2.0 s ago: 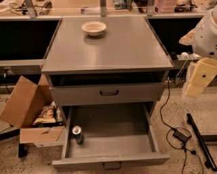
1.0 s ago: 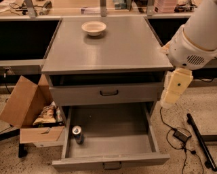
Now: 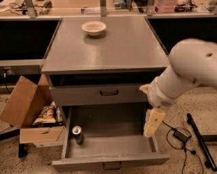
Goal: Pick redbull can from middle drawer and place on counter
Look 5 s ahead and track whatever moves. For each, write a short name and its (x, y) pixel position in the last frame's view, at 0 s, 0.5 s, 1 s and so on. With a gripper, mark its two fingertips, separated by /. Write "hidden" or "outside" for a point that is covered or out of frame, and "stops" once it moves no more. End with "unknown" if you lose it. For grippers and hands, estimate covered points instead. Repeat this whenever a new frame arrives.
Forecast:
robot gripper: (147, 136)/(140, 88) (133, 147)/(128, 103) (125, 151)/(123, 109) (116, 150)/(117, 111) (107, 150)/(108, 115) (105, 149)/(107, 114) (100, 146)/(103, 113) (93, 146)/(96, 114) (87, 149)/(90, 117) (82, 151)/(86, 120) (79, 152)/(85, 120)

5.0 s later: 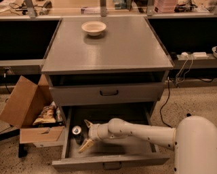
Red Bull can: (78, 135) (78, 135) (79, 134) (82, 131) (90, 125) (88, 117) (87, 109) (85, 100) (85, 88) (84, 70) (84, 48)
robot gripper: (79, 152)/(85, 120) (77, 144)/(81, 127) (77, 140)/(80, 128) (80, 137)/(83, 125) (87, 133)/(90, 119) (85, 124)/(88, 111) (82, 116)/(87, 102) (80, 108)/(85, 92) (80, 97)/(85, 81) (80, 78)/(85, 62) (79, 56)/(85, 41)

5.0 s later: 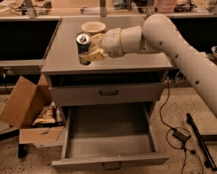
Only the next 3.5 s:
Red Bull can: (84, 48) (91, 42) (98, 38) (101, 38) (102, 40) stops
robot gripper: (79, 56)/(85, 41) (85, 48)/(91, 35) (92, 44)/(99, 33) (96, 42)/(101, 33) (97, 43)/(102, 35) (98, 45)/(103, 36) (98, 46)/(103, 36) (97, 50)/(103, 33)

